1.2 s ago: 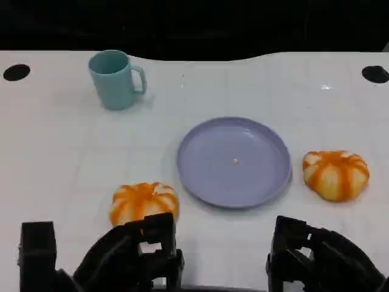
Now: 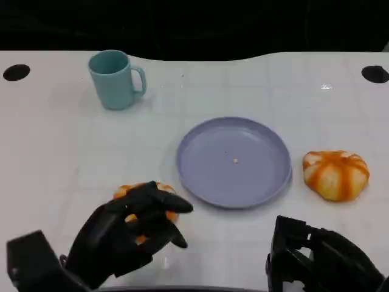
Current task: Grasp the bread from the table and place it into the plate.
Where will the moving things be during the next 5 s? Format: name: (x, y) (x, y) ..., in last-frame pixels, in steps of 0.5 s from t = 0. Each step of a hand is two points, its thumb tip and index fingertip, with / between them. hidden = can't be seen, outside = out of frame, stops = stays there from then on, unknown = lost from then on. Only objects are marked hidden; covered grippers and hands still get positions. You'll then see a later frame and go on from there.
orange-striped bread bun: (145, 210) (145, 210) (145, 210) (145, 209) (147, 202) (146, 201) (158, 182) (174, 159) (199, 152) (213, 151) (227, 156)
left black robot hand: (185, 246)/(192, 209) (171, 253)/(182, 189) (158, 256)/(172, 174) (151, 246)/(166, 177) (152, 232)/(162, 180) (154, 227)/(157, 184) (167, 206)/(167, 164) (184, 182)/(181, 138) (206, 175)/(209, 131) (217, 174)/(225, 131) (218, 172)/(234, 122)
right black robot hand: (269, 262)/(276, 290) (268, 262)/(275, 290) (267, 262)/(274, 290) (267, 263)/(273, 290) (266, 263)/(273, 290) (267, 263)/(274, 291) (267, 263)/(274, 291) (267, 263)/(274, 291) (264, 271)/(271, 291) (263, 273)/(269, 291) (264, 269)/(270, 291)

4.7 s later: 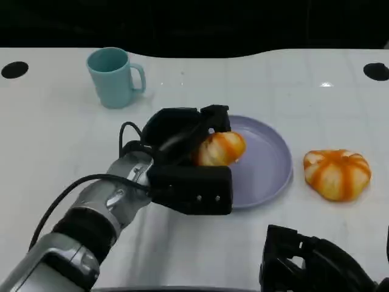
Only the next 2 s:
orange-striped bread bun: (217, 150) (233, 160) (240, 164) stops
left black robot hand: (219, 172)/(229, 131) (217, 172)/(237, 117) (216, 178)/(236, 125) (216, 189)/(229, 147) (180, 229)/(189, 248)
right black robot hand: (263, 272)/(269, 291) (264, 267)/(270, 291) (266, 265)/(272, 291) stops

